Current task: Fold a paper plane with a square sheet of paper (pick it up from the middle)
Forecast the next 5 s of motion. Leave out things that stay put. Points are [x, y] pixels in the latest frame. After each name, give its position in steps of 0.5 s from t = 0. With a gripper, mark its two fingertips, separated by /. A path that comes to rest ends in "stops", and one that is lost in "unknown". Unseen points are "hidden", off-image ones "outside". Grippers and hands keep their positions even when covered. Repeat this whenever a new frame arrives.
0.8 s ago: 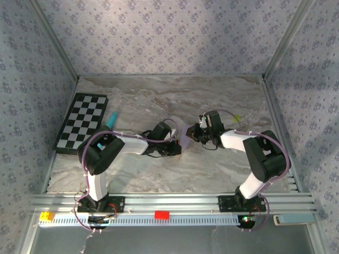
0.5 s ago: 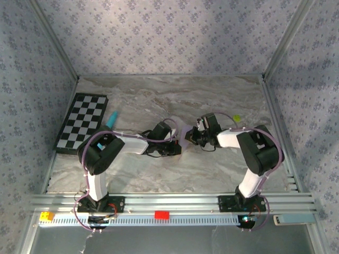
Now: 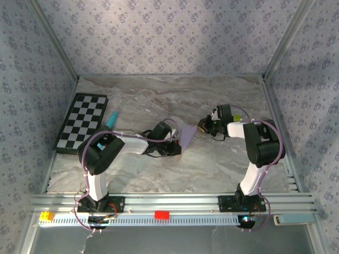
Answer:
purple paper plane: [186, 137] [186, 140] [186, 141] [186, 141] [186, 141] [186, 141] [187, 141] [187, 141] [187, 141] [180, 137] [172, 139]
robot's left gripper: [181, 153]/[181, 153] [182, 156]/[182, 156] [175, 148]/[177, 148] [175, 152]/[178, 151] [177, 152]/[181, 151] [178, 152]/[182, 151] [180, 152]/[184, 151] [182, 152]/[184, 151] [184, 152]/[185, 152] [177, 147]/[178, 147] [167, 147]/[168, 147]
robot's right gripper: [198, 125]/[198, 126] [194, 130]/[195, 131] [191, 141]/[193, 142] [190, 143]/[192, 144] [190, 144]/[192, 145] [190, 146]/[192, 148] [190, 147]/[191, 148] [189, 147]/[191, 148] [189, 147]/[191, 148] [192, 143]/[194, 145] [193, 144]/[195, 145]

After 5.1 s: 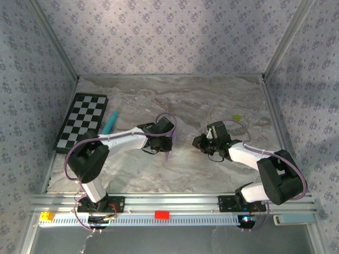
robot's left gripper: [167, 148]/[168, 148] [166, 150]/[168, 150] [166, 151]/[168, 151] [168, 151]/[171, 151] [168, 150]/[172, 151] [168, 149]/[174, 149] [168, 148]/[174, 148] [167, 146]/[174, 145] [156, 137]/[166, 136] [106, 127]/[125, 123] [90, 131]/[109, 128]
robot's right gripper: [192, 144]/[194, 145] [192, 144]/[194, 145] [192, 144]/[194, 145] [192, 144]/[194, 145] [196, 142]/[198, 144] [200, 142]/[202, 144] [200, 142]/[202, 144] [201, 142]/[203, 144] [208, 135]/[215, 138] [231, 123]/[250, 126] [226, 125]/[243, 125]

